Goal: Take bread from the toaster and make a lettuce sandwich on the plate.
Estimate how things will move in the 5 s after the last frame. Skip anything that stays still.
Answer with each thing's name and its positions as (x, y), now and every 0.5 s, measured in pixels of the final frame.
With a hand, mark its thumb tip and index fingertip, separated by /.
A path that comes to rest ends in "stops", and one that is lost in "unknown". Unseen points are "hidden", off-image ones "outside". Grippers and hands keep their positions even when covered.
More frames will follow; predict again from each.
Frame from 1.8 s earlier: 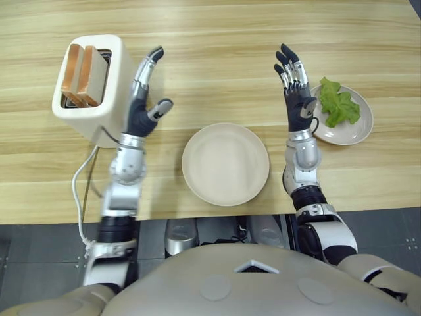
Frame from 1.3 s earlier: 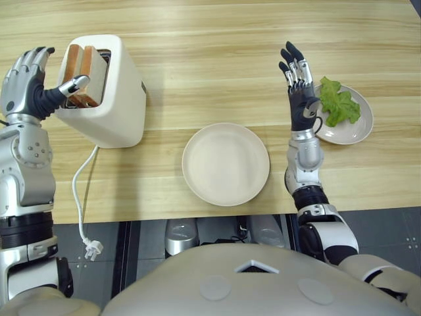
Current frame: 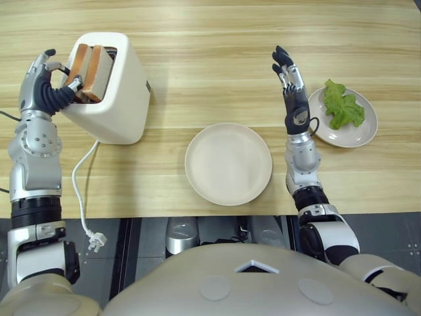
slice of white bread: (80, 74) (81, 40) (189, 130) (220, 158) (225, 163) (228, 163) (229, 163) stops
green lettuce leaf: (343, 106) (343, 106) (340, 103) (338, 102) (336, 100) (326, 93) (297, 88) (249, 98) (219, 141) (215, 142) (206, 143)
left robot hand: (80, 78)/(70, 72) (64, 14)/(40, 13) (184, 107)/(177, 102) (218, 139)/(215, 133) (220, 142)/(217, 135) (216, 135)/(210, 118) (203, 117)/(189, 85) (159, 85)/(129, 38) (74, 69)/(22, 29) (98, 91)/(58, 63) (107, 92)/(70, 64)
right robot hand: (303, 115)/(278, 47) (313, 102)/(323, 37) (329, 123)/(348, 79) (335, 127)/(350, 98) (337, 121)/(346, 103) (332, 101)/(335, 86) (309, 86)/(307, 73) (265, 95)/(261, 82) (227, 156)/(217, 148) (224, 145)/(214, 134) (211, 136)/(201, 125)

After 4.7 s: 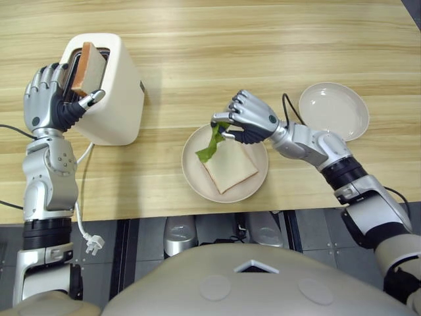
slice of white bread: (91, 73) (91, 73) (91, 73) (91, 73) (91, 73) (96, 71) (123, 63) (149, 55) (186, 85) (220, 138) (222, 165)
green lettuce leaf: (212, 141) (202, 145) (214, 149) (218, 157) (222, 158) stops
left robot hand: (104, 93)/(66, 65) (109, 92)/(72, 64) (109, 92)/(74, 65) (109, 92)/(74, 64) (109, 90)/(76, 66) (105, 84)/(79, 67) (117, 58)/(100, 44) (128, 32)/(122, 22) (164, 55)/(165, 49) (210, 107)/(216, 104) (229, 135)/(236, 132)
right robot hand: (222, 134)/(212, 123) (204, 137)/(194, 126) (222, 144)/(213, 134) (237, 156)/(223, 137) (252, 137)/(240, 90) (257, 130)/(246, 77) (267, 123)/(262, 56) (278, 117)/(277, 35) (281, 126)/(273, 41) (278, 153)/(252, 76) (270, 204)/(224, 148)

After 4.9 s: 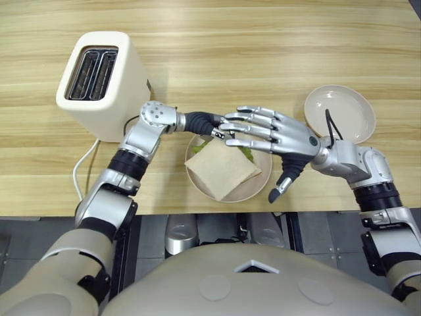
slice of white bread: (232, 167) (232, 167) (233, 167) (237, 171) (239, 172) (242, 151) (260, 144) (263, 142) (263, 142) (258, 140) (236, 105)
slice of white bread: (221, 167) (228, 157) (232, 161) (234, 164) (237, 163) (242, 140) (261, 135) (265, 134) (265, 134) (261, 132) (237, 95)
green lettuce leaf: (226, 157) (226, 157) (226, 155) (225, 156) (230, 157) (237, 136) (257, 130) (261, 129) (261, 129) (257, 128) (238, 97)
large beige plate: (228, 162) (228, 162) (230, 162) (232, 166) (234, 167) (239, 150) (255, 145) (259, 144) (259, 144) (253, 141) (231, 103)
left robot hand: (226, 138)/(234, 134) (241, 126)/(248, 126) (239, 134)/(245, 133) (237, 137)/(242, 136) (229, 2)/(222, 0) (178, 0)/(195, 0) (155, 33)/(180, 26) (178, 106)/(196, 99) (213, 188)/(220, 185) (226, 188)/(231, 184) (216, 150)/(218, 144)
right robot hand: (270, 201)/(225, 142) (268, 215)/(220, 170) (262, 211)/(220, 174) (259, 206)/(220, 172) (259, 204)/(224, 172) (236, 159)/(227, 138) (248, 119)/(241, 109) (270, 139)/(265, 134) (296, 175)/(293, 172) (293, 184)/(288, 183) (252, 149)/(247, 147)

